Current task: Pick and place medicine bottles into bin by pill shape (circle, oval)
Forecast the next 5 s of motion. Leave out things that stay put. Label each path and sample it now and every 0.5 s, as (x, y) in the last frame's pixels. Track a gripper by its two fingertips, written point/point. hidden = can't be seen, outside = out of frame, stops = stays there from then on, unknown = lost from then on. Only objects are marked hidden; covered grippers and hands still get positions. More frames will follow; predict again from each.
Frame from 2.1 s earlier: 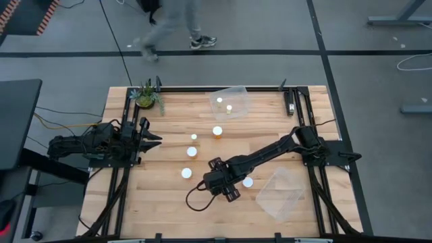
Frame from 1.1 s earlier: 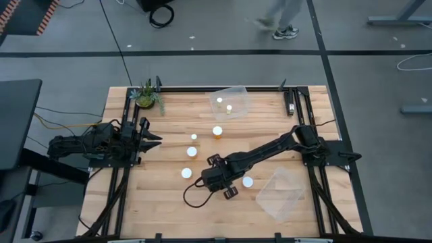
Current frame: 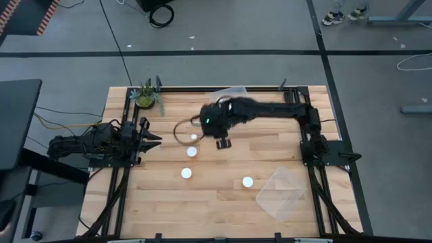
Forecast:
robot's right gripper: (214, 133)/(213, 127) (220, 102)/(221, 97) (222, 91)/(223, 86) (223, 95)/(224, 90) (226, 92)/(227, 88) (227, 93)/(229, 89) (237, 100)/(239, 97) (238, 104)/(240, 100) (238, 105)/(240, 102) (237, 106)/(240, 101) (234, 103)/(238, 97)

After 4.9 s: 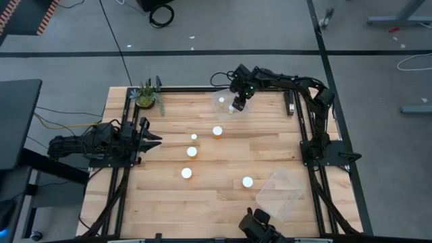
robot's right gripper: (235, 104)/(239, 98) (227, 104)/(230, 97) (220, 117)/(221, 108) (223, 142)/(222, 133) (215, 137)/(214, 127) (207, 137)/(206, 127) (211, 136)/(209, 126) (214, 137)/(212, 127) (215, 137)/(214, 127) (217, 138)/(216, 129) (224, 143)/(222, 134)

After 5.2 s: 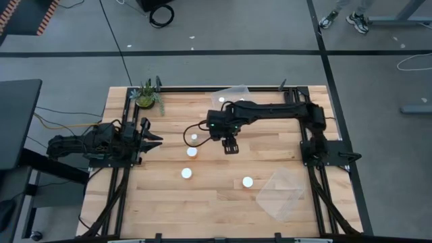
large orange medicine bottle with white cap: hidden (229, 153) (235, 152) (244, 151) hidden hidden hidden hidden hidden hidden hidden
robot's right gripper: (224, 145)/(223, 135) (228, 154)/(226, 144) (234, 154)/(232, 143) (244, 153)/(244, 142) (256, 169)/(255, 157) (265, 178)/(264, 166) (274, 186)/(274, 174) (276, 193)/(276, 181) (280, 188)/(281, 177) (277, 185)/(278, 174) (274, 182)/(276, 170)

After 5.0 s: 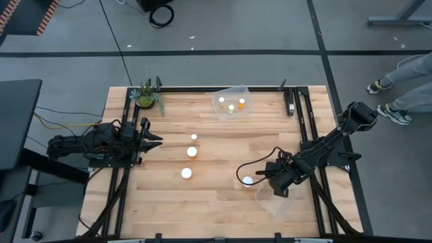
robot's right gripper: (274, 182)/(276, 170) (273, 184)/(275, 172) (271, 183)/(273, 171) (269, 181)/(270, 169) (263, 182)/(263, 170) (259, 183)/(258, 171) (258, 182)/(256, 171) (258, 181)/(256, 169) (253, 180)/(252, 167) (248, 188)/(244, 176) (246, 190)/(242, 179)

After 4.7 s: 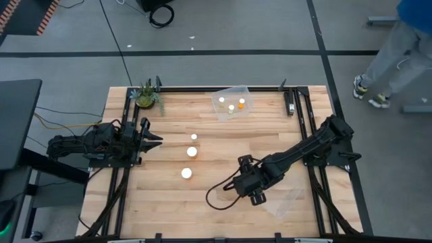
robot's right gripper: (246, 189)/(242, 177) (247, 191)/(243, 180) (248, 192)/(243, 178) (250, 190)/(245, 178) (250, 189)/(245, 176) (249, 188)/(245, 176) (250, 189)/(246, 176) (248, 188)/(245, 178) (250, 184)/(247, 173) (260, 184)/(258, 172) (274, 191)/(273, 178)

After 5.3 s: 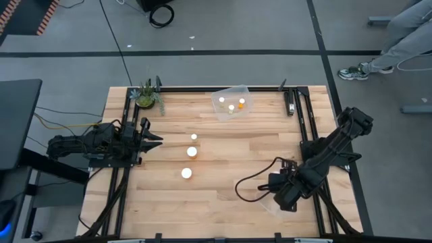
robot's right gripper: (281, 194)/(281, 182) (287, 193)/(289, 182) (288, 189)/(291, 179) (286, 190)/(290, 180) (286, 191)/(289, 180) (277, 184)/(280, 172) (261, 183)/(262, 171) (251, 184)/(251, 172) (246, 184)/(245, 172) (246, 168)/(244, 155) (254, 166)/(252, 153)

